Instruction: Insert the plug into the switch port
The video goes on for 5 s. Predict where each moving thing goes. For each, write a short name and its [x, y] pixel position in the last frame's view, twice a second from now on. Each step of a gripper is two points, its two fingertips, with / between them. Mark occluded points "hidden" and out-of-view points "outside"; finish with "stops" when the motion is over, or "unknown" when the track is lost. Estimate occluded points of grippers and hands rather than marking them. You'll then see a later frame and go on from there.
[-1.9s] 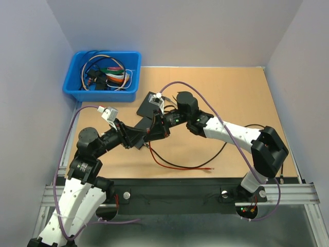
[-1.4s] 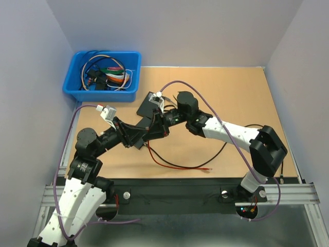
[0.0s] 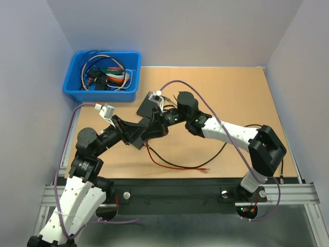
red ethernet cable: [169, 158] [168, 158] [166, 158] [163, 156] [162, 156] [162, 155] [179, 154] [190, 152] [191, 154] [189, 149] [187, 146]
robot's left gripper: [145, 125]/[147, 126] [148, 126]/[148, 126] [141, 121]/[141, 121] [132, 117]/[132, 117] [131, 117]/[131, 117] [130, 118]/[130, 118] [128, 123]/[135, 118] [132, 127]/[139, 121] [130, 123]/[138, 117] [137, 125]/[143, 121] [139, 125]/[144, 122]
robot's right gripper: [142, 139]/[142, 139] [142, 140]/[142, 139] [142, 138]/[145, 128] [141, 125]/[148, 119] [134, 128]/[139, 124] [133, 126]/[134, 125] [141, 125]/[142, 124] [161, 131]/[162, 130] [161, 144]/[162, 143] [156, 144]/[157, 143] [154, 141]/[155, 140]

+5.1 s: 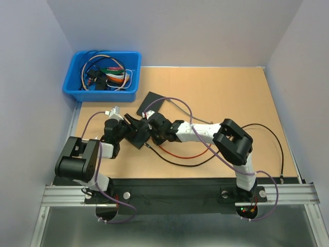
black network switch: [140, 133] [139, 132] [139, 132] [139, 132] [139, 132] [141, 132] [145, 132] [146, 133] [148, 133] [152, 134] [154, 133]
red ethernet cable: [187, 146] [186, 144] [185, 143] [185, 143] [185, 143] [186, 144] [190, 141] [191, 139] [193, 138] [197, 137] [199, 136]
black ethernet cable: [225, 146] [224, 146] [224, 146] [224, 146] [224, 146] [226, 145] [228, 145] [229, 145] [229, 145] [233, 144] [235, 143]
robot's left gripper: [139, 125]/[144, 122] [139, 125]/[144, 122] [136, 125]/[142, 122] [130, 121]/[137, 117] [134, 123]/[140, 120] [138, 123]/[144, 120] [142, 122]/[148, 120] [144, 123]/[150, 121] [146, 123]/[151, 121] [150, 127]/[157, 125] [149, 126]/[155, 124]
robot's right gripper: [154, 141]/[155, 140] [153, 139]/[154, 139] [152, 140]/[153, 139] [152, 140]/[153, 139] [152, 140]/[153, 139] [155, 140]/[156, 140] [160, 138]/[161, 137] [160, 140]/[161, 139] [161, 140]/[161, 139] [166, 142]/[167, 141] [165, 138]/[166, 137]

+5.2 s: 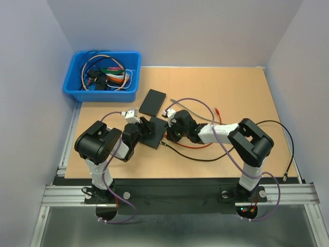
black network switch: [154, 133] [155, 132] [158, 134] [161, 137] [168, 146] [175, 152] [173, 151] [165, 145] [157, 137] [159, 140] [160, 140]
red ethernet cable: [199, 135] [201, 134] [203, 135] [204, 136] [210, 140] [215, 141] stops
black ethernet cable: [235, 142] [237, 139] [239, 138] [241, 138] [243, 144] [245, 147] [244, 147] [240, 146] [235, 146] [238, 145] [238, 145]
robot's left gripper: [149, 125]/[155, 124] [149, 125]/[156, 124] [149, 127]/[157, 125] [154, 130]/[161, 128] [164, 136]/[171, 136] [170, 142]/[176, 142] [166, 144]/[173, 143] [156, 138]/[164, 136] [151, 131]/[159, 129] [152, 134]/[160, 133] [152, 135]/[159, 134]
robot's right gripper: [165, 138]/[165, 137] [165, 135]/[166, 135] [166, 135]/[167, 135] [171, 141]/[172, 140] [172, 153]/[180, 146] [176, 138]/[187, 133] [189, 150]/[196, 149] [172, 149]/[177, 148] [164, 144]/[175, 141] [182, 149]/[196, 147] [190, 159]/[203, 158]

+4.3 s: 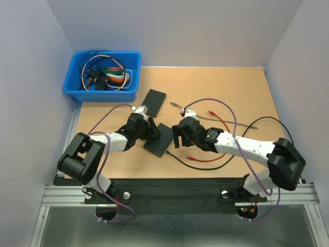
black network switch: [159, 140] [160, 140] [160, 140] [160, 140] [160, 140] [161, 140] [163, 139] [163, 138] [163, 138] [164, 139] [166, 141]
red ethernet cable: [214, 141] [215, 142] [216, 143] [216, 149] [212, 153] [209, 153] [208, 151] [207, 150] [207, 150] [207, 149] [208, 145]
robot's left gripper: [152, 134]/[160, 132] [152, 135]/[159, 134] [152, 135]/[159, 134] [152, 136]/[159, 134] [152, 136]/[159, 134] [155, 134]/[161, 133] [156, 132]/[162, 131] [156, 132]/[163, 131] [156, 132]/[163, 131] [158, 132]/[165, 132] [162, 134]/[169, 135]
robot's right gripper: [175, 141]/[189, 138] [189, 158]/[203, 157] [191, 160]/[202, 159] [188, 154]/[191, 154] [180, 151]/[181, 151] [174, 149]/[175, 149] [177, 147]/[177, 147] [177, 145]/[178, 145] [175, 147]/[176, 147] [177, 148]/[177, 147] [180, 148]/[181, 147]

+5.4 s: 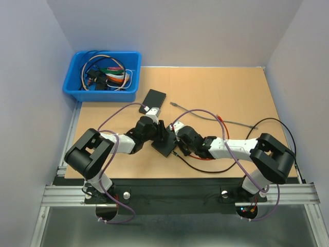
black network switch: [167, 140] [168, 138] [169, 134] [174, 137] [175, 141] [175, 143] [169, 140] [128, 149] [115, 152] stops
red ethernet cable: [208, 145] [209, 144] [211, 133] [213, 129] [212, 130] [212, 131] [208, 129] [169, 132] [156, 133] stops
black ethernet cable: [242, 146] [242, 146] [243, 139] [247, 139] [247, 140] [247, 141] [244, 141] [223, 143] [216, 146] stops
robot's left gripper: [163, 134]/[169, 134] [164, 131]/[170, 132] [162, 132]/[168, 132] [164, 135]/[171, 134] [165, 142]/[173, 141] [153, 144]/[163, 143] [144, 139]/[155, 138] [138, 135]/[150, 133] [131, 133]/[143, 130] [153, 123]/[164, 121] [156, 140]/[166, 140]
robot's right gripper: [180, 147]/[181, 147] [180, 145]/[181, 145] [180, 138]/[181, 137] [183, 139]/[185, 137] [181, 138]/[189, 134] [181, 140]/[190, 138] [173, 139]/[180, 137] [135, 144]/[142, 142] [130, 142]/[141, 136] [166, 115]/[181, 111] [173, 106]/[187, 103]

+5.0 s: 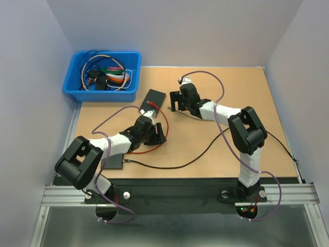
black network switch: [113, 153] [120, 153] stops
red ethernet cable: [153, 134] [173, 159] [168, 152] [166, 147] stops
black ethernet cable: [214, 147] [214, 151] [214, 151] [214, 152] [214, 152] [215, 153] [215, 155] stops
grey ethernet cable: [212, 119] [212, 119] [212, 119] [212, 119] [207, 134] [209, 139] [208, 141] [207, 142] [206, 144] [204, 142] [200, 139]
robot's left gripper: [156, 140]/[166, 140] [167, 168]/[175, 169] [159, 152]/[170, 152] [148, 130]/[160, 129] [147, 126]/[158, 125] [156, 115]/[165, 114] [159, 113]/[166, 111] [161, 114]/[168, 112] [163, 116]/[168, 114] [165, 116]/[166, 115] [161, 114]/[162, 113]
robot's right gripper: [173, 106]/[187, 103] [172, 111]/[186, 108] [174, 114]/[185, 111] [174, 113]/[183, 110] [177, 115]/[177, 115] [178, 116]/[178, 116] [173, 127]/[173, 127] [171, 129]/[171, 129] [170, 128]/[170, 128] [168, 129]/[168, 128] [165, 124]/[169, 119]

